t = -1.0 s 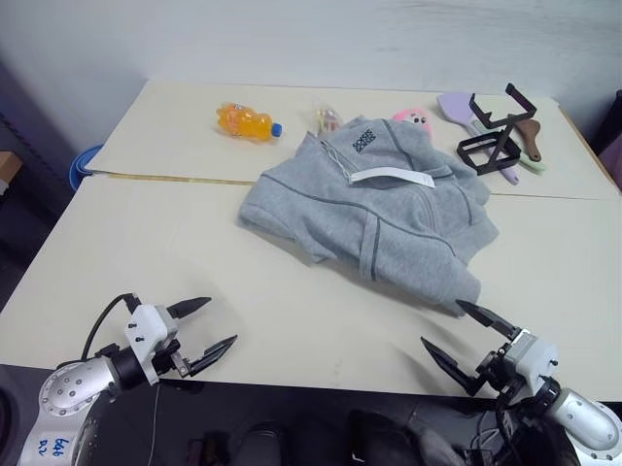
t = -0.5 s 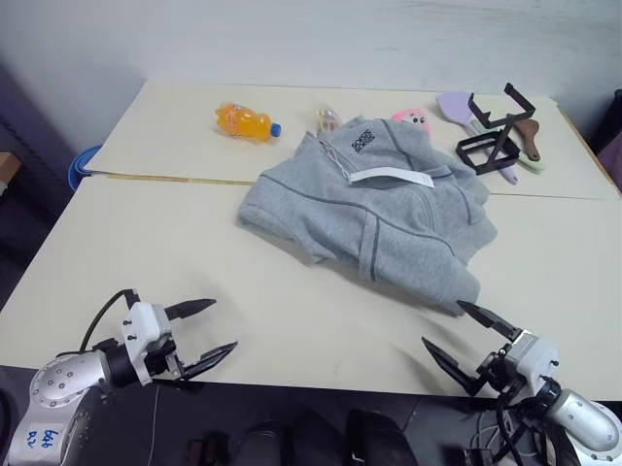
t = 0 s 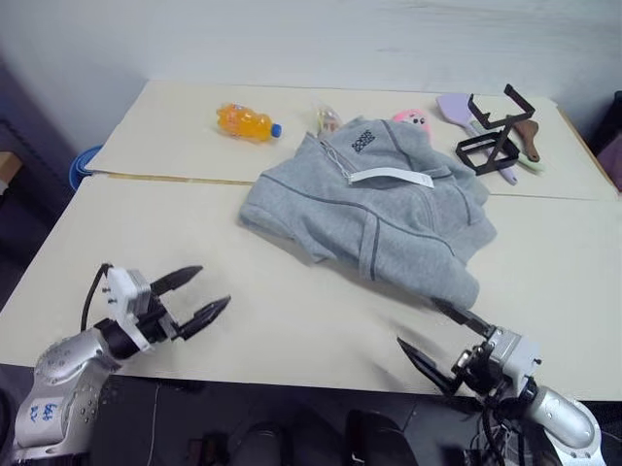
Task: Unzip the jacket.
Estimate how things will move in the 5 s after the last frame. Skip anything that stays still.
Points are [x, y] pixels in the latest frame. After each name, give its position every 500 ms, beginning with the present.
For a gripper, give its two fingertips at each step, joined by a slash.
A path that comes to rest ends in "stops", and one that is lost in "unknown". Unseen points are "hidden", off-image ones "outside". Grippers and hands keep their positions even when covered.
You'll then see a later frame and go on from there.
gray zip-up jacket: [379, 209] [383, 207] [373, 211] [367, 289] [362, 316] [358, 317] [362, 316] [360, 315] stops
white paper tag: [393, 176] [397, 173] [388, 191] [371, 268] [371, 278] [370, 281] [372, 279] [366, 284] [352, 280] [416, 240] [579, 255]
left gripper: [203, 267]/[231, 297] [276, 196]/[297, 234] [284, 270]/[292, 278] [264, 375]/[273, 397] [249, 304]/[245, 337] [244, 249]/[249, 292] [279, 245]/[275, 296] [310, 257]/[304, 302] [294, 259]/[294, 301] stops
right gripper: [431, 297]/[397, 337] [382, 240]/[351, 272] [404, 252]/[395, 267] [449, 348]/[442, 363] [466, 349]/[461, 388] [440, 308]/[424, 355] [395, 283]/[374, 314] [342, 286]/[343, 290] [341, 284]/[342, 287] [397, 252]/[398, 255] [558, 262]/[559, 266]

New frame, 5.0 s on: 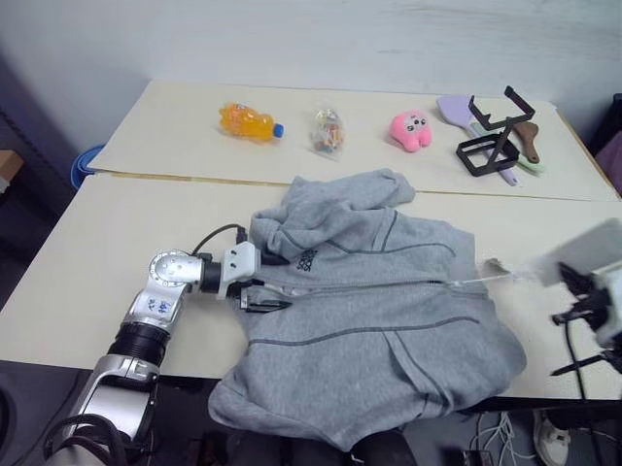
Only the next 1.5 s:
gray zip-up jacket: [357, 315] [369, 312] [363, 312] [360, 312]
white paper tag: [579, 255] [612, 238] hidden [570, 260]
left gripper: [291, 262]/[293, 304] [287, 267]/[289, 309] [281, 269]/[284, 311] [261, 280]/[265, 321]
right gripper: [558, 262]/[559, 266] outside outside [591, 264]/[561, 276]

